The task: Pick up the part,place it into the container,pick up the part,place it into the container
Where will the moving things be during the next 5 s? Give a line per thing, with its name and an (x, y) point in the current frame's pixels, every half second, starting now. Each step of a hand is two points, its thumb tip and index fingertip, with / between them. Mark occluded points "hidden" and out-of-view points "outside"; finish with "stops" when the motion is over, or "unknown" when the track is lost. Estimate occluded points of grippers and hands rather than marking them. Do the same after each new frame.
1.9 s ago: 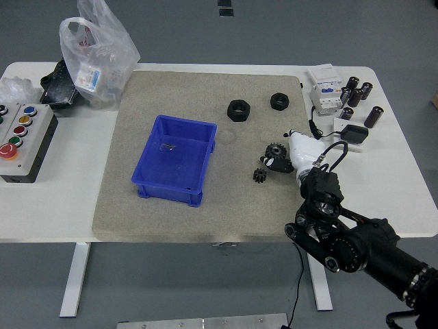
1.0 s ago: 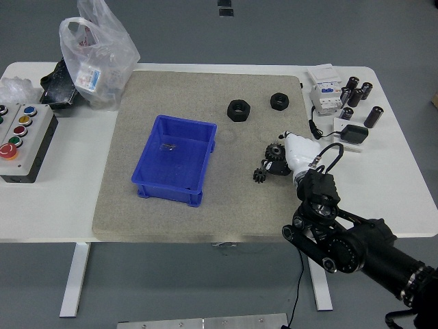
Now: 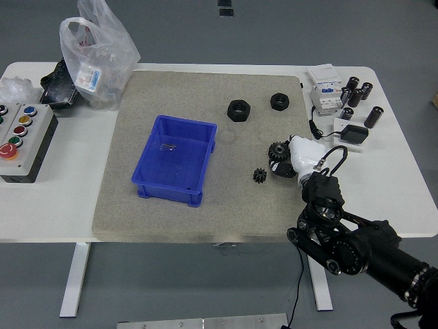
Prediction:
large black gear: (279, 152) (217, 141) (174, 148) (155, 186) stops
white five-fingered robot hand: (270, 160)/(285, 143) (213, 152)/(220, 129) (179, 150)/(178, 120) (185, 147)/(181, 114) (263, 143)/(273, 119) (253, 183)/(259, 166) (253, 180)/(256, 166) (253, 176)/(253, 167) (255, 166)/(251, 160) (253, 130)/(245, 125) (231, 179)/(233, 138)

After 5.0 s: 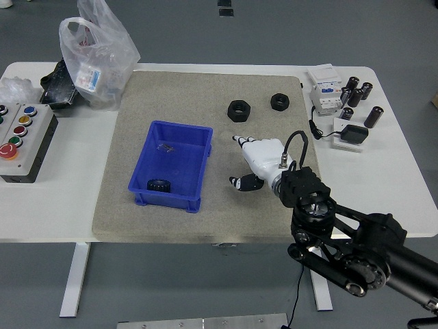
small black gear: hidden (258, 177) (258, 177) (258, 177) (258, 177) (258, 177) (259, 177) (255, 160) (187, 167) (165, 174) (161, 175)
white five-fingered robot hand: (231, 179)/(233, 138) (242, 195)/(246, 163) (251, 176)/(251, 165) (253, 164)/(251, 158) (247, 177)/(250, 157) (247, 186)/(254, 160) (253, 183)/(258, 166) (250, 165)/(253, 152) (188, 151)/(188, 144) (193, 121)/(196, 94) (254, 119)/(261, 100)

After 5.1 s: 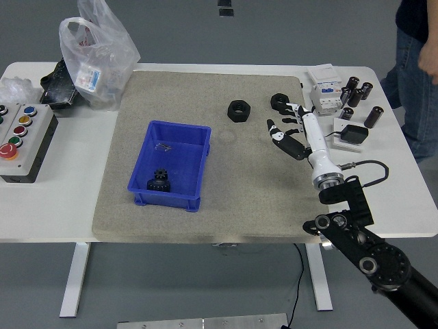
white five-fingered robot hand: (269, 121)/(277, 104) (322, 127)/(331, 121) (329, 126)/(337, 119) (333, 127)/(340, 121) (335, 128)/(343, 122) (339, 125)/(345, 120) (343, 124)/(348, 119) (347, 119)/(349, 114) (354, 117)/(359, 113) stops

